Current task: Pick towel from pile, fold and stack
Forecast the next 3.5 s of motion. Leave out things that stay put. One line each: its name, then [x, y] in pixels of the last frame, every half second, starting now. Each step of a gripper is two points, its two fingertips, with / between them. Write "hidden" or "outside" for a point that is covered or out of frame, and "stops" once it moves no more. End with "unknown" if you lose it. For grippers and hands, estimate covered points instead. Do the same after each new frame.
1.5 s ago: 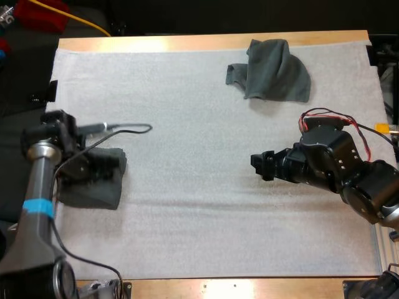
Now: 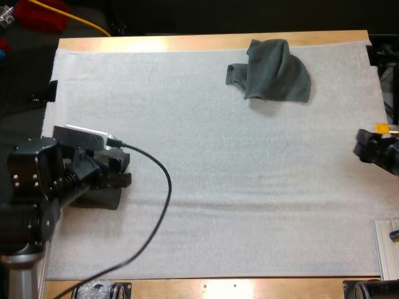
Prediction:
robot's left gripper: [97, 144]/[129, 147] [70, 158]/[109, 162] [48, 200]/[91, 207] [54, 256]/[95, 263] [60, 263]/[100, 270] [75, 226]/[111, 231] [85, 216]/[119, 221] [85, 216]/[120, 221]
robot's right gripper: [362, 137]/outside [395, 155]/outside outside outside outside [392, 209]/outside [379, 204]/outside [374, 206]/outside

